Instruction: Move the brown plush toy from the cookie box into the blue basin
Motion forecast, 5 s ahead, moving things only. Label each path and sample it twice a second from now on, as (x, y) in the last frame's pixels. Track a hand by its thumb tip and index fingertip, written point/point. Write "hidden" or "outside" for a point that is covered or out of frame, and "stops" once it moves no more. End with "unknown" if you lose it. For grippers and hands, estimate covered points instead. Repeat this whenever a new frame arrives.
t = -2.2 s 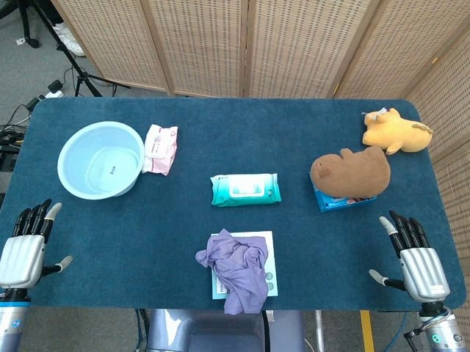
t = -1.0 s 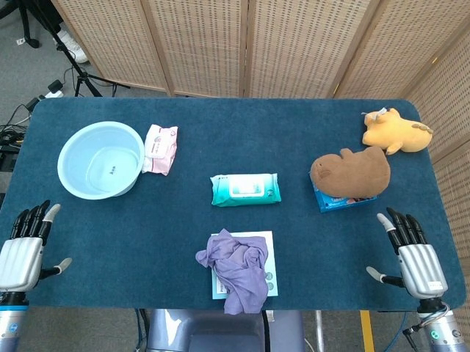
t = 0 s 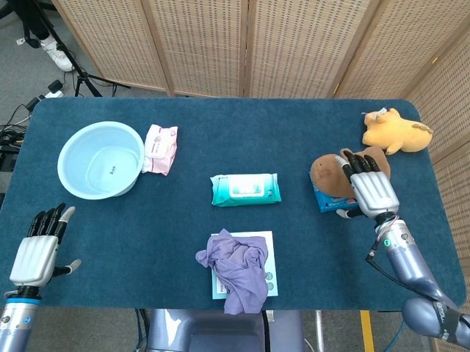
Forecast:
brown plush toy: (351, 173) (352, 174) (354, 178) (339, 175) (298, 165) (217, 177) (164, 187) (150, 195) (148, 210) stops
left robot hand: (80, 260)/(74, 208) (84, 262)/(79, 209) (86, 264)/(81, 211) (87, 266)/(85, 212) (90, 267)/(88, 214) (89, 266)/(88, 213) (90, 267)/(89, 214) (92, 268)/(92, 215) (94, 268)/(94, 215) (97, 268)/(97, 215) (102, 264)/(112, 213)
right robot hand: (337, 211)/(336, 157) (335, 202)/(335, 154) (336, 198)/(340, 157) (323, 192)/(324, 151) (287, 184)/(279, 141) (209, 200)/(192, 159) (175, 209)/(151, 164) (218, 203)/(199, 149) (297, 207)/(294, 149) (359, 244)/(373, 188) (382, 260)/(402, 209)

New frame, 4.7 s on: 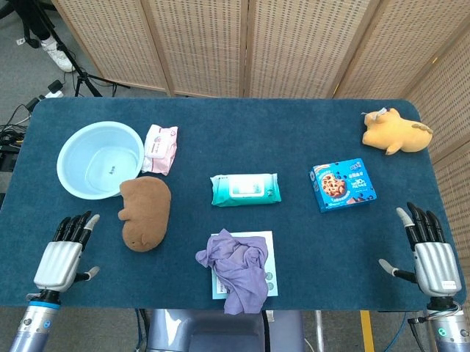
brown plush toy: (145, 213) (145, 213) (145, 213) (145, 213) (149, 212) (155, 208) (156, 206) (153, 193) (144, 166) (106, 150) (60, 146)
left robot hand: (98, 268)/(98, 216) (104, 261)/(124, 211) (121, 236)/(140, 223) (129, 234)/(148, 224) (140, 233)/(159, 218) (146, 228)/(168, 210) (149, 227)/(172, 206) (145, 214)/(170, 192) (135, 192)/(162, 164) (102, 175)/(127, 145) (66, 165)/(78, 135)
right robot hand: (380, 260)/(398, 208) (383, 260)/(405, 209) (388, 257)/(411, 207) (391, 255)/(419, 205) (393, 257)/(421, 205) (389, 258)/(415, 207) (389, 259)/(415, 208) (390, 260)/(417, 208) (390, 260)/(417, 208) (389, 260)/(415, 208) (385, 261)/(408, 209)

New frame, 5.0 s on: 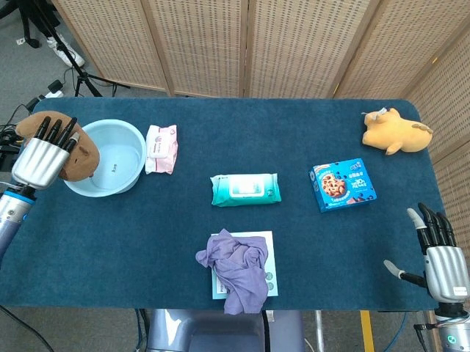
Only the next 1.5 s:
brown plush toy: (60, 146) (106, 156) stops
left robot hand: (66, 165)/(78, 135) (83, 160)/(93, 125) (90, 205)/(91, 155) (64, 254)/(50, 202)

